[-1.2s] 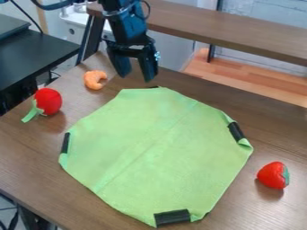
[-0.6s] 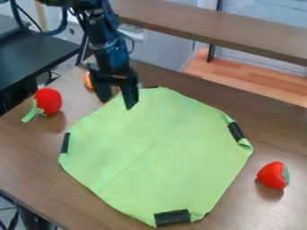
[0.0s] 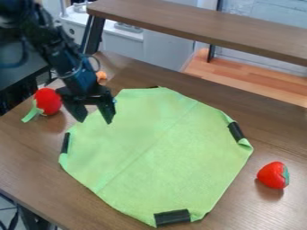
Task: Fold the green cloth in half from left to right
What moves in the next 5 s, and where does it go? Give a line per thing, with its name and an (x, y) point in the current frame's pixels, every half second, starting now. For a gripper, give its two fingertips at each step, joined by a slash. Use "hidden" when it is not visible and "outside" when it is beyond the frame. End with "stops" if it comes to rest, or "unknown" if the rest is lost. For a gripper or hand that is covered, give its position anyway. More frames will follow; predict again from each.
green cloth: (157, 152) (157, 152) (157, 152) (157, 152) (157, 152) (157, 152) (157, 152) (160, 152) (172, 152) (185, 147) (192, 140)
gripper: (81, 122)/(109, 124) (54, 119)/(83, 118) (45, 134)/(76, 130) (44, 140)/(76, 135) (46, 143)/(78, 137) (48, 146)/(76, 142) (59, 147)/(69, 146) (75, 138)/(79, 136) (106, 112)/(110, 110) (156, 102)/(161, 100) (207, 109)/(212, 107)

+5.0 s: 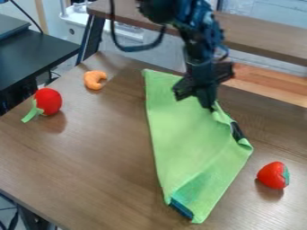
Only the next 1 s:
green cloth: (192, 140) (202, 145) (202, 148)
gripper: (207, 109)/(212, 107) (230, 116)/(239, 114) (239, 115)/(272, 107)

